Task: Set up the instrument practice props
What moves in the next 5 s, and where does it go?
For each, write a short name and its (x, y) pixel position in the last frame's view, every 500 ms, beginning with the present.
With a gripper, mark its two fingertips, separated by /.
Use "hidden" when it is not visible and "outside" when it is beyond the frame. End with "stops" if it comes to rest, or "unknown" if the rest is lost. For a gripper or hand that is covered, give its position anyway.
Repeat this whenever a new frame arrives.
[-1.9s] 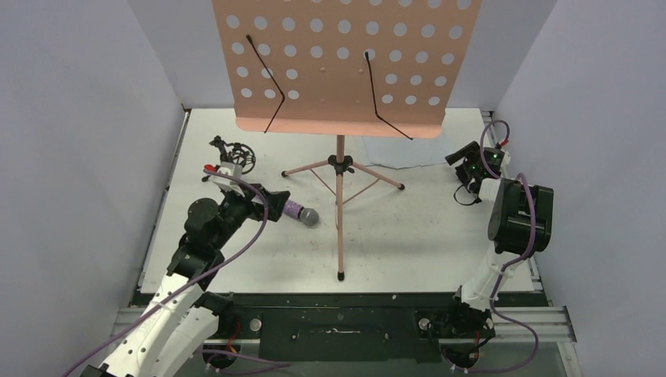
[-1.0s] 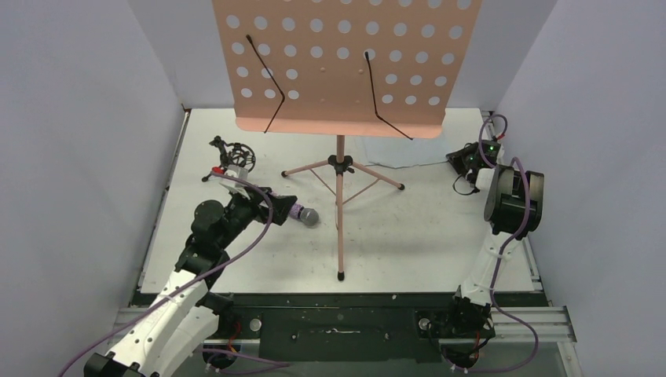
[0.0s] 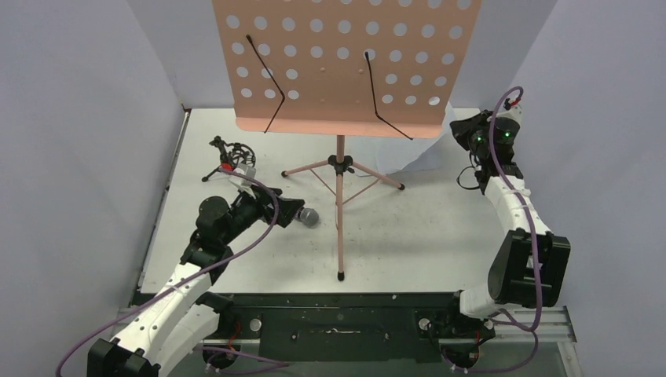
printed sheet music page: (408, 139) (417, 137) (424, 140) (426, 152) (417, 157) (412, 165) (408, 178) (409, 179) (417, 185) (423, 189) (426, 190)
robot's left gripper: (282, 190)/(303, 200) (300, 192)/(317, 213) (341, 199)/(357, 231) (366, 168)/(386, 201) (385, 152)/(408, 182) (392, 148)/(410, 167) (402, 155)/(411, 164) (396, 162)/(403, 169) (393, 169)/(413, 193) (382, 191)/(403, 210) (388, 197)/(410, 209)
robot's right gripper: (452, 123)/(453, 125) (454, 117)/(455, 118) (442, 123)/(444, 124) (440, 117)/(442, 118) (429, 125)/(431, 126) (425, 128)/(428, 129) (423, 129)/(427, 130) (415, 136)/(430, 140) (416, 136)/(436, 140) (406, 155)/(426, 162) (430, 180)/(444, 193)

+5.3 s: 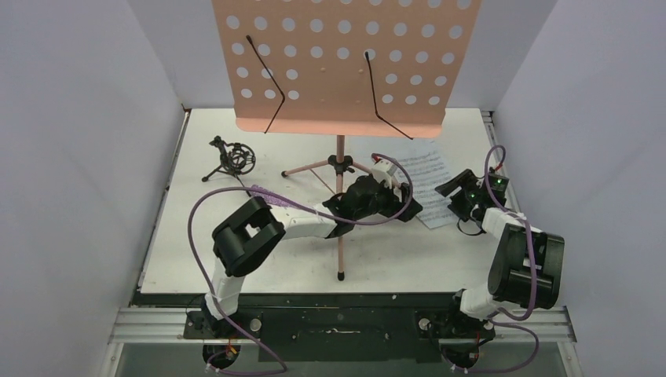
printed sheet music page: (427, 190) (424, 185) (423, 182) (423, 182) (428, 183) (434, 187) (426, 192) (390, 203) (362, 202) (347, 199) (340, 195)
robot's left gripper: (399, 198)/(421, 207) (400, 200)/(424, 205) (403, 203)/(426, 205) (404, 196)/(426, 198) (414, 193)/(427, 195) (420, 201)/(421, 201) (416, 198)/(417, 199) (365, 223)/(366, 224) (330, 228)/(331, 228) (322, 225)/(323, 225) (313, 221)/(314, 222)
robot's right gripper: (437, 189)/(449, 205) (439, 193)/(448, 210) (436, 192)/(443, 208) (435, 194)/(442, 210) (435, 198)/(441, 214) (436, 185)/(444, 204) (435, 158)/(446, 173) (415, 169)/(429, 180) (389, 200)/(404, 206) (375, 201)/(381, 207) (377, 188)/(382, 187)

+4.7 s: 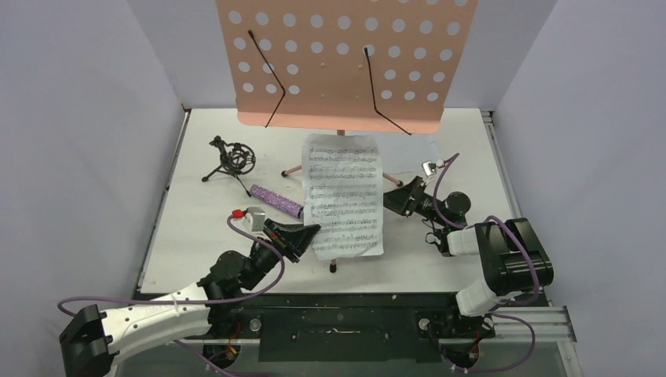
printed sheet music page: (343, 197) (336, 193) (334, 195) (333, 195) (334, 195) (341, 197) (354, 205) (345, 222) (336, 239) (329, 237) (324, 210)
robot's left gripper: (318, 223)/(319, 224) (311, 222)/(312, 223) (310, 224)/(311, 224) (309, 224)/(310, 225) (308, 225)/(309, 226) (310, 224)/(316, 230) (292, 206)/(319, 224) (295, 200)/(319, 231) (307, 218)/(317, 247) (313, 227)/(314, 229) (301, 197)/(302, 198)
robot's right gripper: (375, 197)/(377, 199) (379, 185)/(389, 183) (386, 173)/(409, 173) (373, 188)/(389, 186) (353, 189)/(360, 187) (350, 187)/(350, 187) (361, 199)/(362, 198) (338, 250)/(338, 248) (330, 247)/(331, 245) (329, 234)/(343, 211) (380, 188)/(399, 187)

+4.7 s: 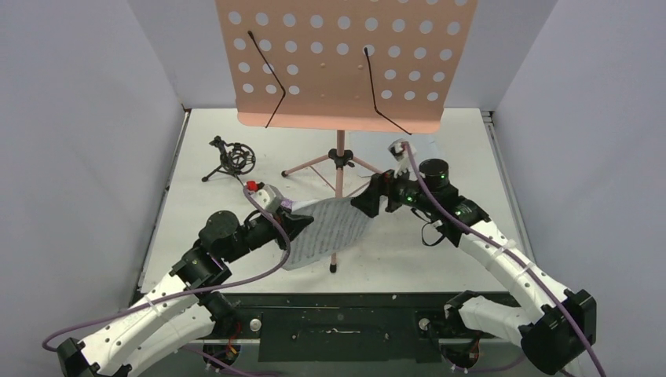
printed sheet music page: (327, 229) (322, 193) (328, 179) (337, 185) (349, 196) (346, 219) (338, 231) (324, 221) (324, 216) stops
robot's left gripper: (312, 215)/(313, 216) (293, 186)/(294, 186) (297, 182)/(298, 182) (296, 186)/(300, 192) (276, 189)/(300, 198) (303, 207)/(322, 232) (324, 230)/(324, 232) (314, 222)/(314, 224) (313, 215)/(313, 217) (303, 208)/(312, 227) (313, 220)/(314, 227)
robot's right gripper: (351, 202)/(372, 189) (372, 194)/(382, 194) (357, 193)/(354, 187) (361, 184)/(361, 183) (365, 195)/(366, 193) (357, 223)/(358, 221) (352, 225)/(352, 220) (347, 228)/(353, 203) (336, 225)/(336, 221) (338, 218)/(338, 216) (335, 219)/(335, 217)

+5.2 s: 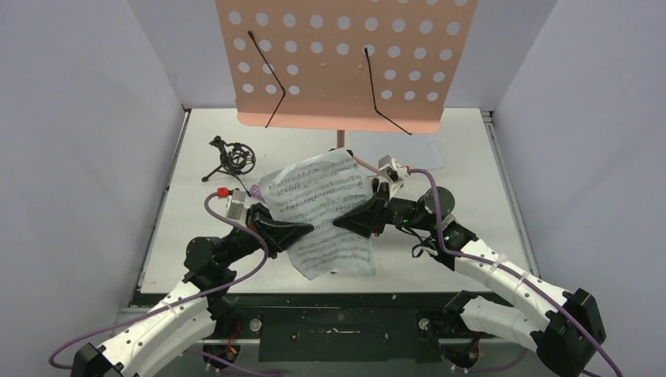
printed sheet music page: (322, 213) (309, 203) (305, 175) (293, 129) (287, 96) (286, 79) (288, 64) (295, 55) (299, 49) (307, 50) (337, 55)
pink tripod music stand: (342, 99) (342, 99) (342, 99) (342, 98) (343, 98) (344, 98) (346, 99) (350, 102) (350, 105) (351, 110) (344, 112)
robot's left gripper: (313, 223)/(313, 224) (303, 218)/(304, 219) (296, 190)/(297, 192) (283, 149)/(284, 151) (273, 113)/(275, 114) (268, 88)/(270, 89) (278, 80)/(280, 82) (284, 66)/(285, 68) (284, 59)/(286, 60) (288, 60)/(290, 62) (322, 71)/(324, 73)
robot's right gripper: (333, 220)/(334, 214) (338, 205)/(353, 181) (351, 177)/(375, 153) (359, 140)/(387, 120) (370, 113)/(397, 99) (365, 101)/(378, 95) (367, 101)/(372, 99) (369, 109)/(372, 106) (369, 115)/(373, 112) (368, 119)/(371, 116) (359, 121)/(362, 118)

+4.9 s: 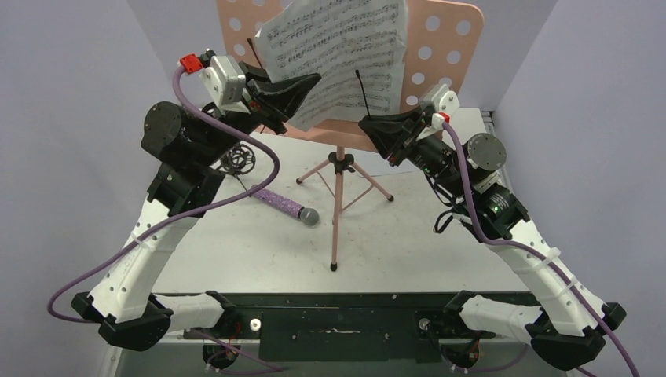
printed sheet music page: (334, 54) (347, 58) (359, 57) (370, 61) (381, 64) (382, 65) (397, 66) (408, 67) stops
robot's left gripper: (317, 71)/(318, 72) (333, 71)/(334, 73) (338, 68)/(340, 70) (326, 68)/(347, 94) (298, 76)/(317, 95) (310, 95)/(329, 113) (327, 98)/(340, 113) (336, 104)/(351, 121) (319, 98)/(345, 125) (315, 123)/(338, 158) (309, 181)/(323, 220)
robot's right gripper: (360, 121)/(362, 118) (359, 122)/(362, 119) (358, 123)/(361, 120) (359, 122)/(362, 119) (360, 121)/(362, 118) (360, 121)/(362, 118) (360, 121)/(362, 118) (360, 121)/(363, 117) (356, 126)/(385, 97) (362, 133)/(390, 101) (343, 189)/(354, 148)

